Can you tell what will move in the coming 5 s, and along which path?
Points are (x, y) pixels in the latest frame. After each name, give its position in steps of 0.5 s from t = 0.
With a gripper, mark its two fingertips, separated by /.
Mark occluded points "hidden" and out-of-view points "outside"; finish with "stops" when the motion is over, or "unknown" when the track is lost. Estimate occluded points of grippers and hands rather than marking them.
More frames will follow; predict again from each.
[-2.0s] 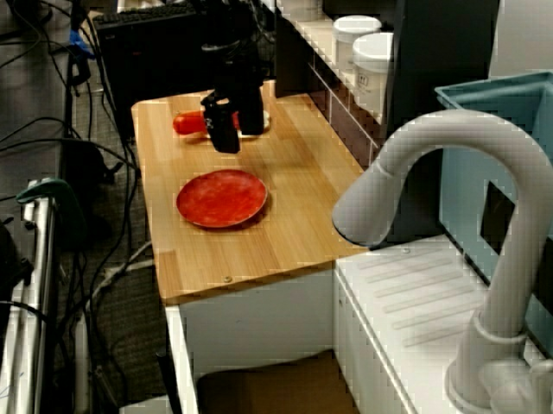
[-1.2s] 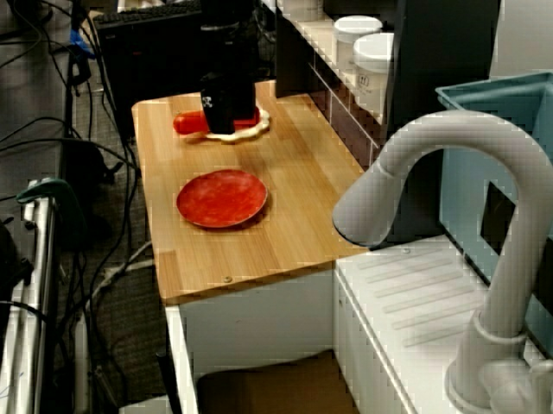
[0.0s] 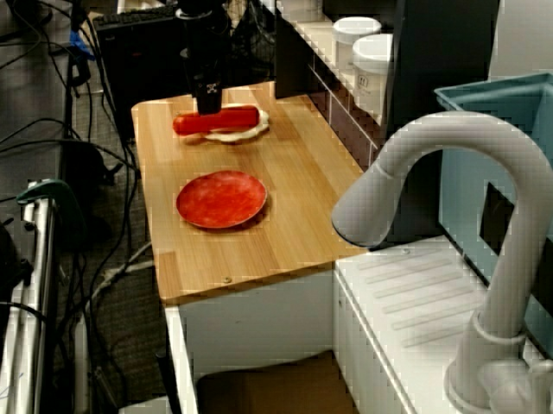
red toy sausage: (216, 120) (216, 120) (216, 120) (216, 120) (216, 120) (216, 120) (216, 121) (217, 108) (215, 82) (203, 84) (198, 113)
black robot gripper: (210, 112)/(210, 88) (193, 111)/(193, 88) (185, 110)/(186, 88) (188, 120)/(185, 100) (195, 120)/(188, 104) (190, 133)/(183, 114) (190, 136)/(184, 118) (188, 121)/(184, 106) (180, 94)/(180, 79) (164, 95)/(170, 81) (158, 122)/(171, 106)

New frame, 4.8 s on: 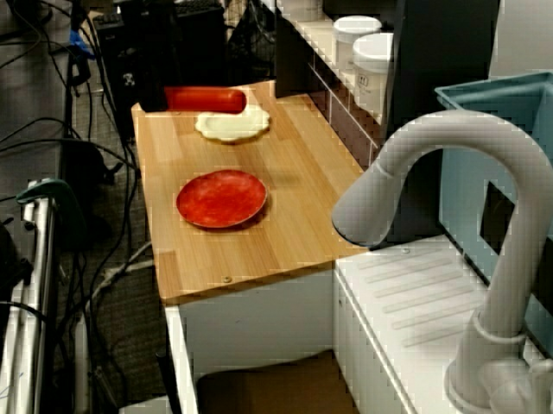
red toy sausage: (195, 99) (203, 133) (216, 159) (229, 179) (232, 183) (233, 185) (232, 186) (232, 186) (236, 187) stops
black robot gripper: (155, 110)/(165, 95) (163, 140)/(179, 123) (175, 164)/(194, 146) (185, 179)/(206, 161) (186, 162)/(209, 144) (190, 149)/(218, 131) (209, 147)/(239, 128) (218, 174)/(245, 151) (229, 194)/(255, 170) (246, 204)/(270, 179) (251, 207)/(274, 181)

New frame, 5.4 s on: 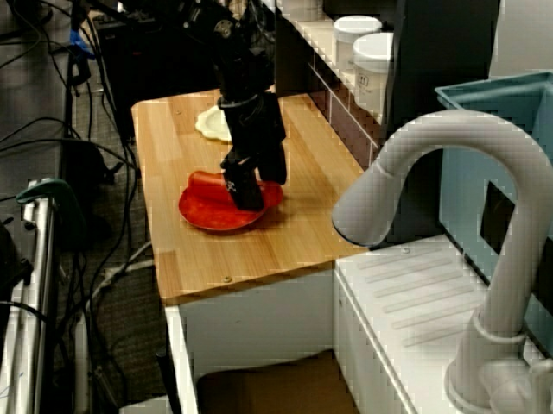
red toy sausage: (236, 189) (236, 181) (227, 165) (219, 111) (217, 80) (218, 77) (211, 93) (211, 108) (216, 118) stops
black robot gripper: (252, 209)/(275, 182) (256, 204)/(269, 181) (247, 187)/(261, 165) (241, 129)/(250, 108) (242, 92)/(246, 75) (243, 88)/(245, 71) (235, 104)/(237, 87) (233, 108)/(238, 88) (233, 101)/(240, 79) (220, 88)/(227, 68) (221, 75)/(227, 56)

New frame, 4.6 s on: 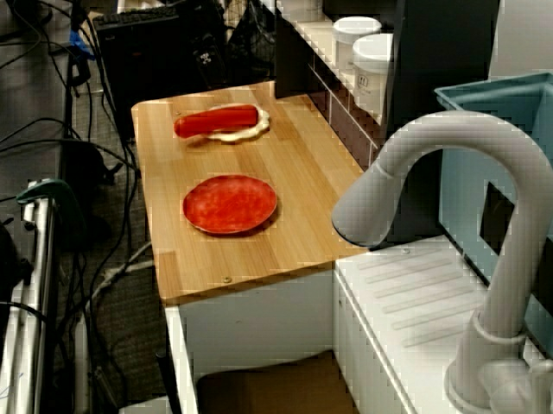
red toy sausage: (217, 121) (217, 121) (217, 121) (217, 121) (217, 121) (217, 121) (216, 122) (216, 125) (215, 133) (217, 141) (219, 149)
cream scalloped plate: (232, 122) (232, 122) (232, 122) (232, 122) (232, 122) (232, 122) (232, 123) (232, 127) (233, 136) (236, 146) (238, 153)
black robot gripper: (216, 85)/(223, 66) (222, 72)/(228, 53) (224, 82)/(228, 70) (225, 93)/(229, 84) (226, 96)/(231, 87) (228, 99)/(232, 90) (227, 103)/(232, 94) (225, 108)/(229, 98) (221, 117)/(226, 107) (222, 126)/(226, 116) (223, 132)/(229, 120)

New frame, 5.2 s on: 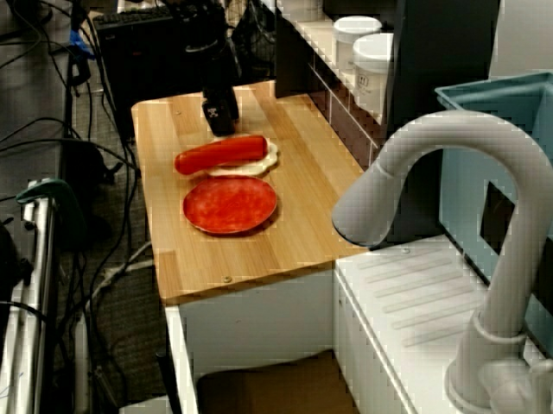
red toy sausage: (220, 153) (220, 153) (220, 153) (220, 153) (220, 153) (220, 153) (220, 153) (217, 153) (215, 127) (211, 126) (208, 135)
black robot gripper: (224, 135)/(231, 122) (214, 102)/(222, 90) (222, 101)/(229, 85) (224, 118)/(229, 94) (222, 123)/(227, 98) (227, 135)/(231, 110) (232, 157)/(233, 130) (232, 160)/(232, 140) (229, 134)/(230, 116) (222, 135)/(228, 117) (218, 145)/(227, 126)

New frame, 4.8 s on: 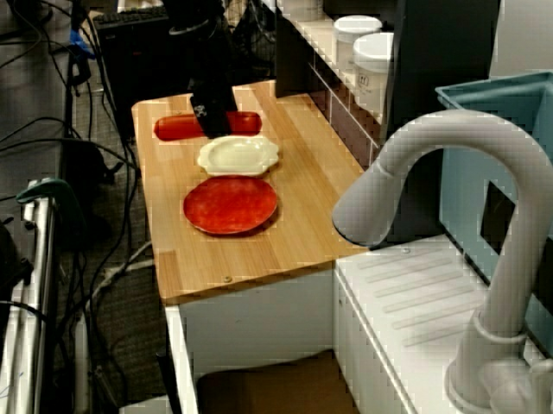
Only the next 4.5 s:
red toy sausage: (208, 126) (208, 148) (217, 181) (218, 185) (219, 189) stops
black robot gripper: (219, 135)/(227, 117) (216, 159)/(227, 139) (225, 194)/(236, 173) (225, 172)/(236, 151) (225, 150)/(237, 129) (226, 129)/(238, 108) (235, 109)/(243, 89) (237, 95)/(243, 76) (228, 117)/(241, 98) (221, 154)/(240, 132)

